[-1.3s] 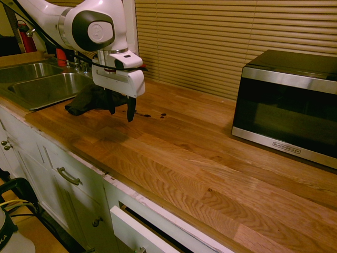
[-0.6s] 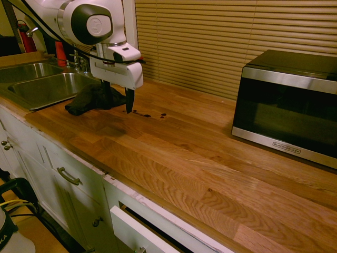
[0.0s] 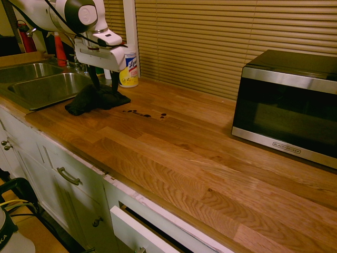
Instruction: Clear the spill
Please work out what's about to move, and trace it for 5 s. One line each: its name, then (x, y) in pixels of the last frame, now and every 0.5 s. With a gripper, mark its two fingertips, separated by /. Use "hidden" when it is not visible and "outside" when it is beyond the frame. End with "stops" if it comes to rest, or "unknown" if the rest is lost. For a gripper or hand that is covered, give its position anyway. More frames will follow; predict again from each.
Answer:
dark cloth: (97, 99) (97, 99) (97, 99) (97, 100) (97, 100) (96, 100) (99, 101) (109, 104) (126, 108) (143, 112) (152, 114)
robot gripper: (98, 90)/(114, 95) (92, 89)/(108, 94) (87, 88)/(101, 92) (88, 94)/(102, 98) (88, 97)/(101, 101) (88, 99)/(100, 102) (94, 100)/(103, 103) (107, 103)/(116, 105) (124, 106)/(134, 109) (142, 110)/(151, 113) (150, 112)/(160, 114)

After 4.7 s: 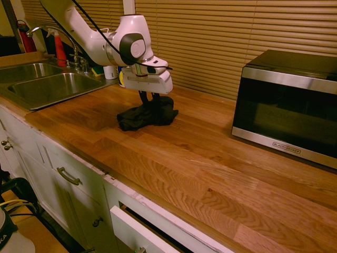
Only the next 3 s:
dark cloth: (149, 114) (153, 115) (157, 115) (135, 110) (112, 105) (106, 103) (103, 102)
robot gripper: (147, 111)/(157, 114) (151, 112)/(161, 115) (154, 113)/(164, 115) (130, 107)/(139, 109) (106, 102)/(115, 104) (100, 101)/(109, 103) (96, 100)/(105, 102)

